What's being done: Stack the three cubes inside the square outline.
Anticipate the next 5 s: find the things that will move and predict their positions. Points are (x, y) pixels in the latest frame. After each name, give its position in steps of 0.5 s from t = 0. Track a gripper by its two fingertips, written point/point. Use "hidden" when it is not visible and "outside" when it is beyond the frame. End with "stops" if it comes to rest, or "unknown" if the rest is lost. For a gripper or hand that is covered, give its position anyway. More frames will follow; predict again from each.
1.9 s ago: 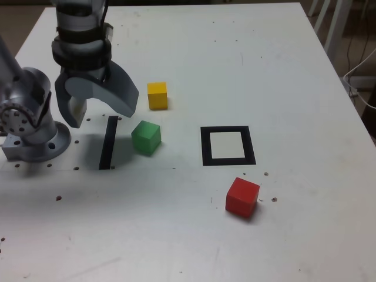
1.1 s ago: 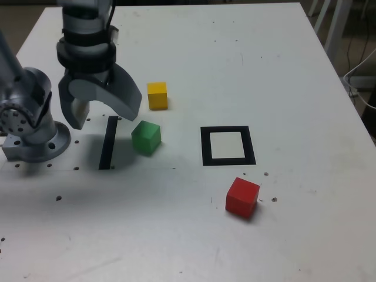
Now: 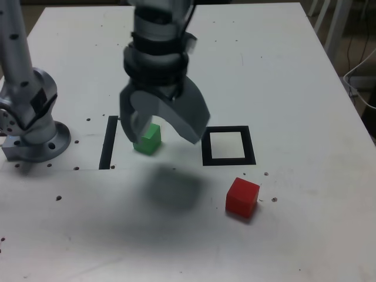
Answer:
red cube: (243, 197) (243, 197) (243, 197) (242, 197) (242, 197) (237, 196) (230, 190) (229, 165) (225, 133) (224, 135) (226, 139)
gripper: (199, 153)/(144, 134) (231, 177)/(176, 154) (254, 203)/(198, 176) (265, 224)/(212, 195) (237, 212)/(221, 204) (232, 208)/(218, 200) (231, 208)/(217, 199) (235, 172)/(221, 165) (229, 145)/(215, 142) (227, 146)/(213, 143) (262, 153)/(212, 143)

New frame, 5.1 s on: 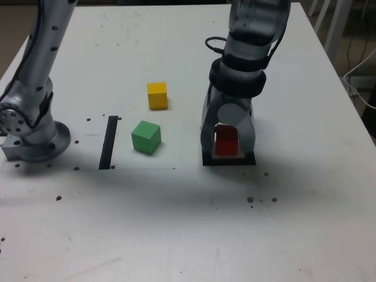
yellow cube: (157, 96) (157, 96) (157, 96) (157, 96) (157, 96) (159, 96) (161, 96) (173, 90) (186, 83) (204, 108) (216, 123)
gripper: (261, 154)/(211, 144) (255, 135)/(204, 128) (209, 99)/(157, 95) (182, 81)/(135, 78) (179, 97)/(136, 92) (165, 108)/(148, 106) (162, 106)/(151, 105) (161, 107)/(151, 105) (185, 94)/(174, 93) (208, 119)/(194, 117) (220, 138)/(206, 135)

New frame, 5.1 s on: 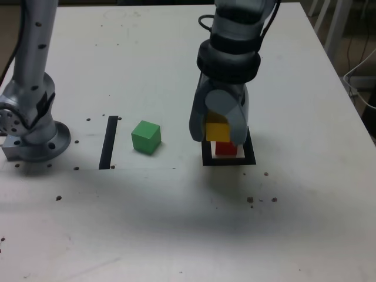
green cube: (146, 137) (146, 137) (146, 137) (146, 137) (146, 137) (146, 137) (146, 137) (146, 137) (145, 137) (145, 137) (149, 130)
gripper: (221, 139)/(208, 136) (227, 135)/(214, 132) (228, 138)/(215, 135) (260, 146)/(209, 135) (254, 124)/(201, 115) (195, 110)/(142, 103) (169, 128)/(119, 117) (170, 139)/(126, 126) (154, 146)/(130, 139) (146, 145)/(136, 141) (152, 139)/(141, 135)

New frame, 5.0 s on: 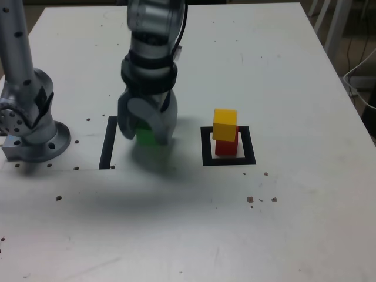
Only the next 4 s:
green cube: (149, 130) (177, 92) (209, 88) (221, 98) (225, 104) stops
gripper: (152, 139)/(141, 135) (183, 101)/(171, 98) (214, 98)/(202, 95) (228, 109)/(215, 106) (231, 114)/(219, 111) (262, 126)/(208, 112) (258, 100)/(202, 90) (199, 96)/(145, 88) (156, 123)/(104, 114)

